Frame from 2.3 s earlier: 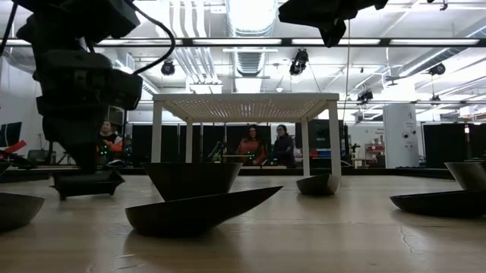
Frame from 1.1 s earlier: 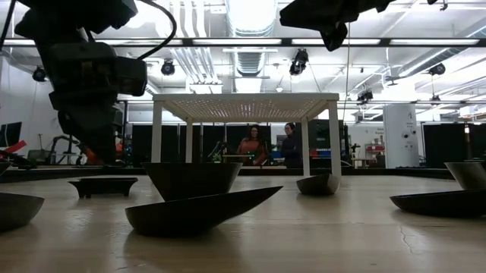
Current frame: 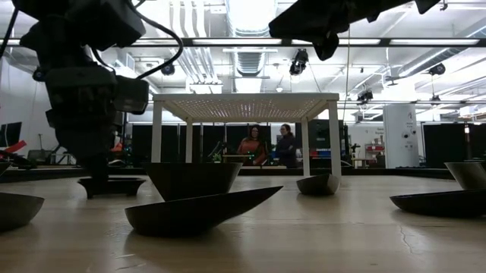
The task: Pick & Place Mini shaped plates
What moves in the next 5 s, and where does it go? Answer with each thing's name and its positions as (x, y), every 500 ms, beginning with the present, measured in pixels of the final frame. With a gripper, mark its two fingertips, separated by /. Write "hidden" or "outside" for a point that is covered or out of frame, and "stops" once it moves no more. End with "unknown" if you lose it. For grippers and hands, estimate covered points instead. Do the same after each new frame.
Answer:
small black footed rectangular dish: (112, 187) (128, 160) (163, 107) (199, 50) (214, 5) (229, 1) (243, 1) (249, 3) (251, 5) (255, 9) (266, 19)
robot's left gripper: (104, 181)/(104, 181) (119, 151)/(119, 151) (143, 104)/(143, 104) (183, 41)/(183, 41) (198, 4)/(198, 4) outside outside outside outside outside (232, 13)/(241, 10)
robot's right gripper: (269, 30)/(269, 34) (269, 30)/(269, 34) (269, 30)/(269, 34) (264, 19)/(265, 24) (264, 13)/(267, 19) (263, 4)/(266, 10) outside/(266, 5) (264, 1)/(266, 5) (265, 4)/(265, 4) (265, 15)/(266, 15) (277, 22)/(277, 22)

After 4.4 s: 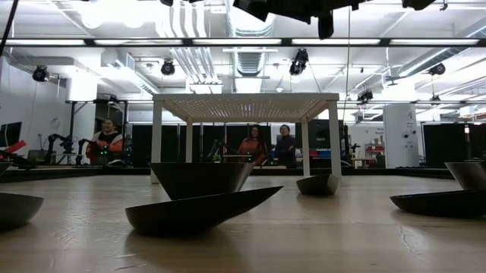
small black footed rectangular dish: (253, 7) (264, 17) (273, 30) (285, 48) (288, 67) (287, 81) (288, 89) (289, 90) (289, 89) (293, 94) hidden
robot's left gripper: outside (231, 9)/(241, 7) (228, 17)/(234, 9) outside outside stops
robot's right gripper: (266, 9)/(266, 9) (273, 21)/(273, 21) (287, 42)/(287, 42) (301, 53)/(301, 53) (303, 61)/(303, 61) (298, 78)/(298, 78) (301, 88)/(301, 88) (299, 87)/(299, 88) (299, 88)/(299, 88) (297, 83)/(302, 88) (296, 66)/(301, 73)

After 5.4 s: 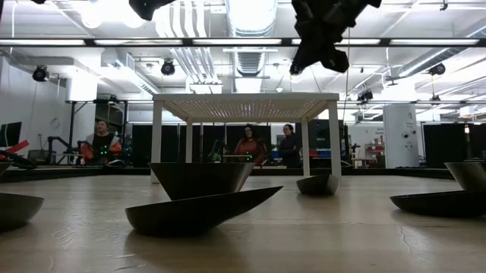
black square bowl: (200, 182) (200, 182) (200, 182) (200, 182) (200, 182) (200, 182) (202, 182) (205, 181) (209, 173) (216, 150) (224, 85)
robot's left gripper: outside (201, 1)/outside (195, 19)/(192, 3) (173, 58)/(168, 43) (174, 107)/(165, 96) (197, 141)/(184, 137) (198, 169)/(188, 173) (195, 170)/(190, 172) (193, 163)/(193, 163) (206, 135)/(206, 135) (213, 76)/(213, 76)
robot's right gripper: (294, 65)/(296, 68) (263, 32)/(263, 32) (276, 9)/(276, 9) outside outside outside outside outside outside outside (330, 2)/(330, 2)

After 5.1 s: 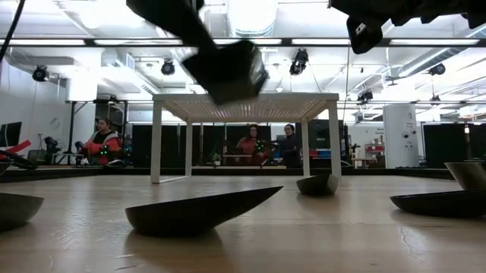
black square bowl: (226, 72) (233, 33) (237, 62) (245, 83) (250, 90) (251, 96) stops
robot's left gripper: (215, 53)/(215, 53) (227, 16)/(227, 16) (230, 52)/(230, 52) (241, 74)/(241, 74) (246, 82)/(246, 82) (247, 88)/(247, 88) (247, 88)/(247, 88) (248, 84)/(249, 86) (223, 64)/(224, 64) (191, 77)/(189, 77) (140, 96)/(134, 95)
robot's right gripper: (330, 2)/(330, 3) (330, 4)/(330, 4) (333, 15)/(333, 15) (333, 14)/(333, 14) (333, 15)/(333, 15) (333, 15)/(333, 15) (334, 18)/(334, 18) (334, 18)/(334, 18) (335, 22)/(335, 22) stops

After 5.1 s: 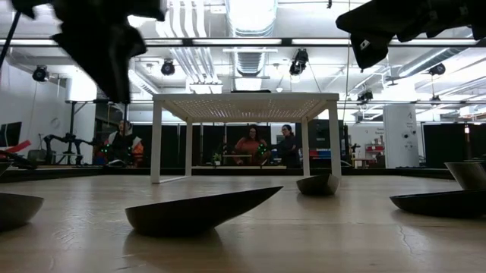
black square bowl: (0, 173) (0, 173) (0, 173) (0, 173) (1, 173) (1, 174) (5, 161) (59, 89) (137, 54) (186, 41) (205, 29)
robot's left gripper: (126, 102)/(119, 101) (51, 107)/(35, 104) outside outside outside outside outside (25, 72)/(25, 72) (127, 37)/(127, 37) (178, 32)/(178, 32) (196, 21)/(196, 21)
robot's right gripper: (336, 24)/(336, 24) (336, 24)/(336, 24) (334, 20)/(334, 20) (333, 15)/(333, 15) (333, 15)/(333, 15) (333, 15)/(333, 15) (333, 15)/(333, 15) (333, 15)/(333, 15) (333, 15)/(333, 15) (333, 17)/(333, 17) (333, 23)/(333, 23)

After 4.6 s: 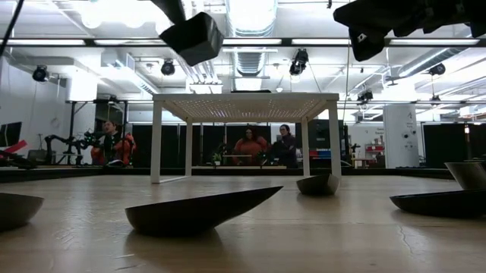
black square bowl: (194, 39) (208, 27) (216, 34) (224, 42) (232, 49) (238, 61) (245, 73) (251, 84) (249, 92) (248, 96) (248, 96)
robot's left gripper: (183, 30)/(183, 30) (198, 19)/(198, 19) (210, 17)/(210, 17) (218, 19)/(218, 19) (224, 44)/(224, 44) (238, 69)/(238, 69) (242, 76)/(242, 76) (245, 79)/(245, 79) (244, 77)/(245, 79) (253, 65)/(255, 66) (267, 62)/(268, 59)
robot's right gripper: (333, 17)/(333, 17) (333, 23)/(333, 23) (333, 24)/(333, 24) (333, 24)/(333, 24) (333, 25)/(333, 25) (334, 25)/(333, 25) (335, 30)/(335, 30) (335, 30)/(335, 30) (335, 30)/(335, 31) (335, 30)/(335, 30) (353, 46)/(353, 46)

